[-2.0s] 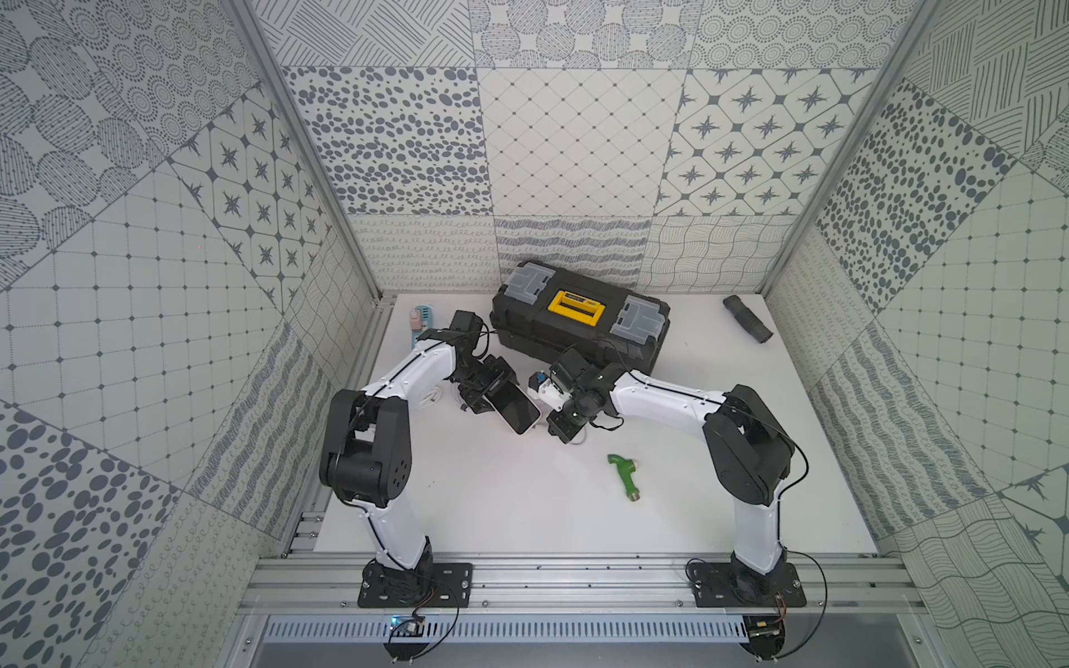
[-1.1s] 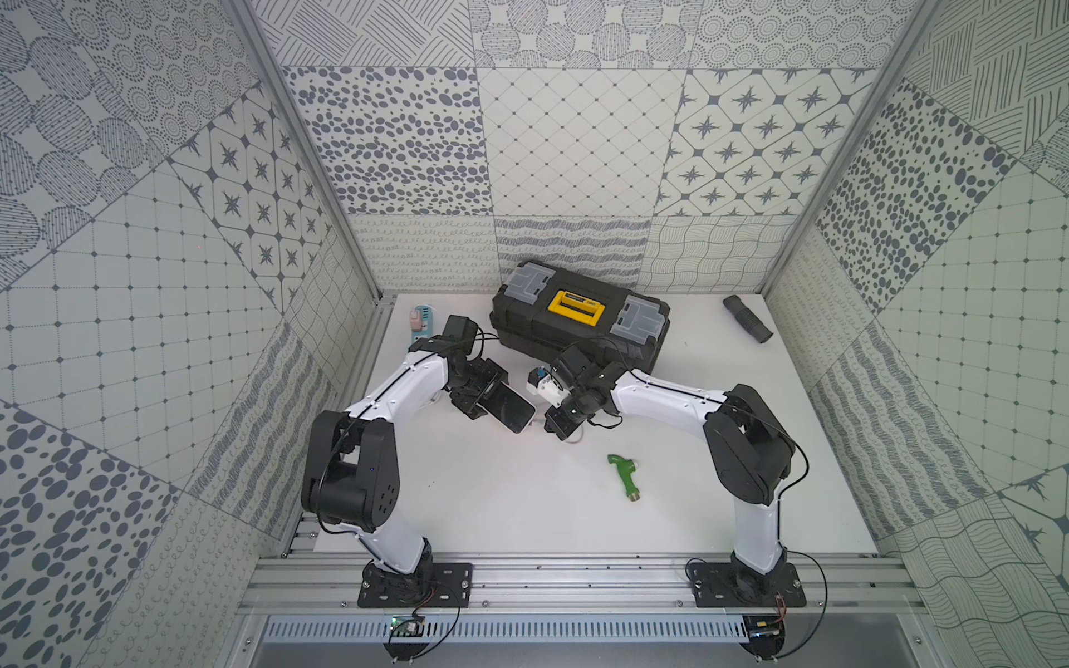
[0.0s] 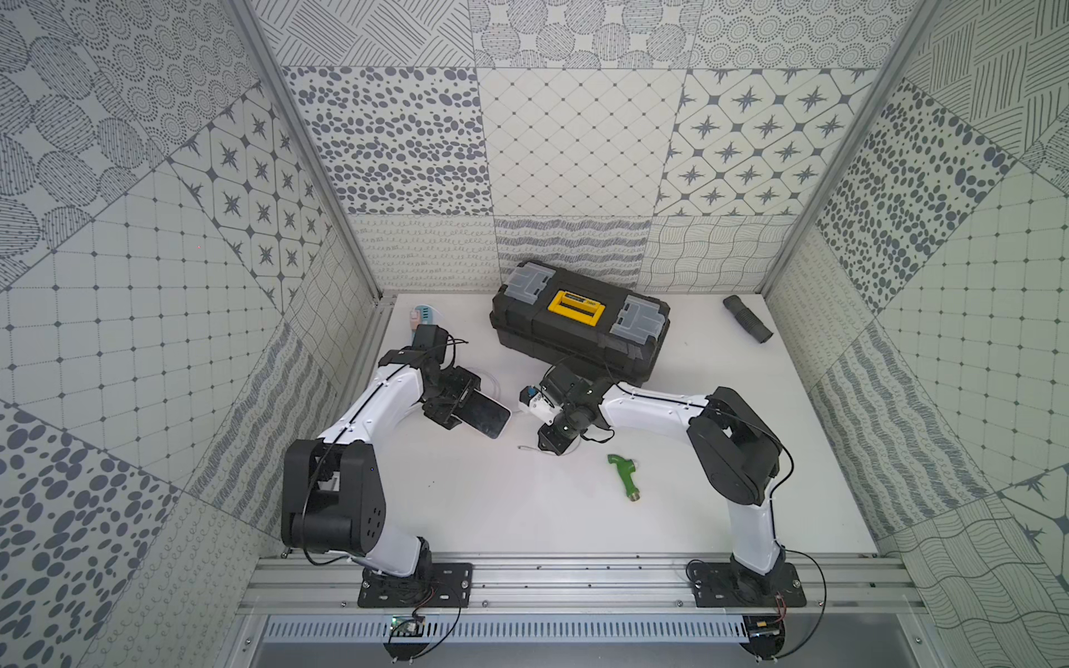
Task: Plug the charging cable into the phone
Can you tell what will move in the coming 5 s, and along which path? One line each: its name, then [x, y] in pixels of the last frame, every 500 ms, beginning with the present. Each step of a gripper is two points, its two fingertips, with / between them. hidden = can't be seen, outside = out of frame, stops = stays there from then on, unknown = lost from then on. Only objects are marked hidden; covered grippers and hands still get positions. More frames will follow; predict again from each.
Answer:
black smartphone: [479, 412] [471, 421] [471, 433] [470, 435] [469, 436] [469, 436] [473, 431] [487, 408] [503, 396] [513, 394] [513, 393]
robot's left gripper: [459, 417]/[473, 387] [450, 426]/[464, 396] [448, 436]/[463, 406] [447, 439]/[461, 409] [447, 440]/[461, 410] [447, 441]/[461, 411] [449, 441]/[463, 411] [472, 416]/[479, 386] [493, 404]/[497, 374] [501, 400]/[505, 370] [502, 395]/[509, 366]
robot's right gripper: [540, 447]/[545, 442] [538, 452]/[548, 439] [532, 481]/[537, 463] [538, 466]/[542, 452] [539, 455]/[544, 442] [543, 458]/[546, 448] [541, 453]/[542, 450] [531, 445]/[532, 443] [533, 442]/[534, 440] [557, 432]/[558, 430] [556, 428]/[557, 427]

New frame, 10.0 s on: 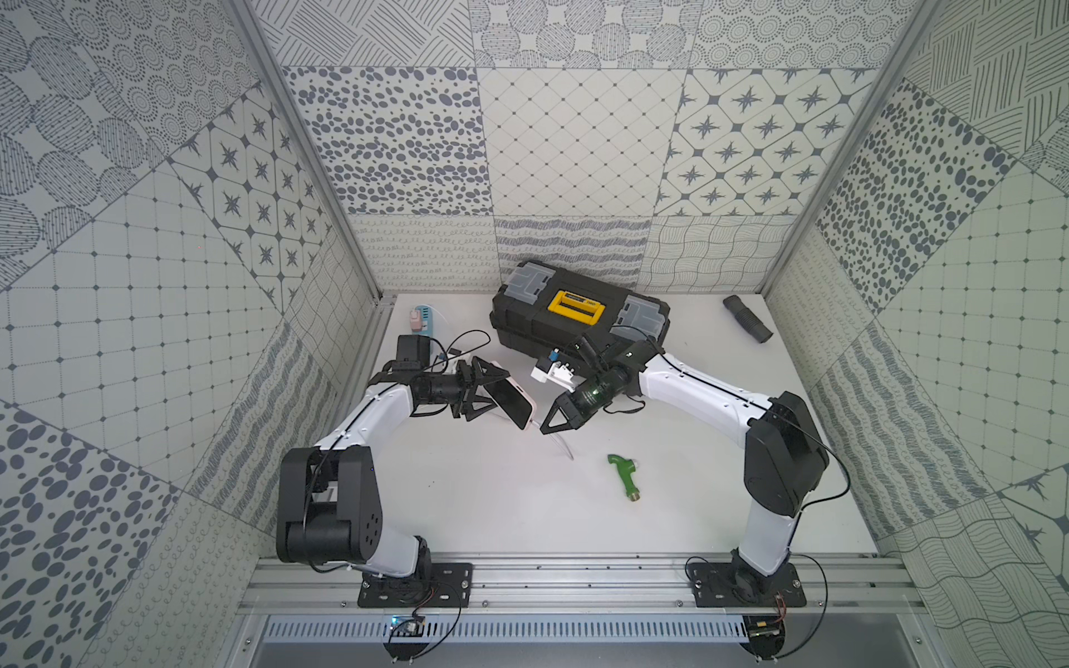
black smartphone: [509, 399] [511, 397] [511, 396] [511, 399] [511, 396] [511, 396] [513, 394] [511, 392] [505, 395] [493, 409] [490, 415]
robot's left gripper: [497, 400]/[505, 373] [499, 397]/[506, 371] [498, 393]/[506, 368] [498, 397]/[507, 372] [497, 395]/[506, 369] [495, 396]/[505, 369] [497, 395]/[506, 367] [499, 392]/[508, 365] [488, 395]/[501, 367] [469, 417]/[488, 393] [466, 426]/[490, 399]
robot's right gripper: [543, 431]/[544, 430] [543, 428]/[544, 427] [542, 426]/[544, 425] [543, 427]/[544, 426] [544, 423]/[545, 423] [544, 423]/[545, 422] [546, 419]/[547, 418] [547, 415]/[549, 414] [553, 389]/[576, 377] [574, 360]/[606, 345] [627, 320]/[665, 322]

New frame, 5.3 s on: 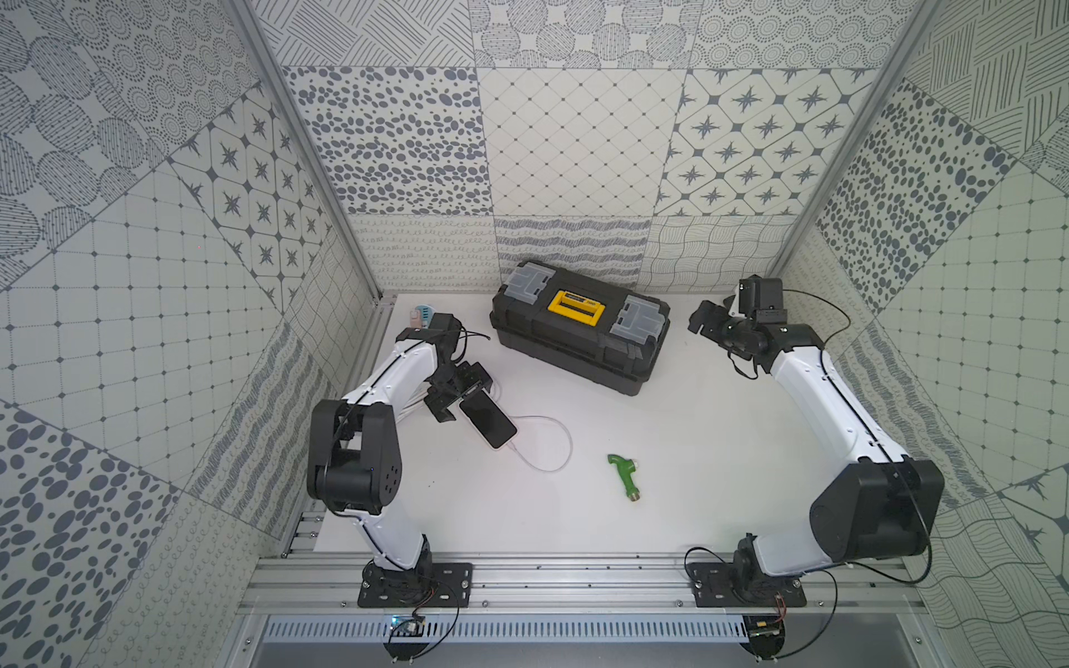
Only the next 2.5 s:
robot's left gripper: [454, 417]/[483, 389] [421, 405]/[457, 382] [419, 404]/[457, 389] [422, 396]/[460, 388] [433, 403]/[469, 400] [435, 389]/[472, 388]
robot's right gripper: [690, 317]/[726, 336] [692, 372]/[731, 380] [685, 386]/[723, 389] [686, 377]/[724, 380] stops

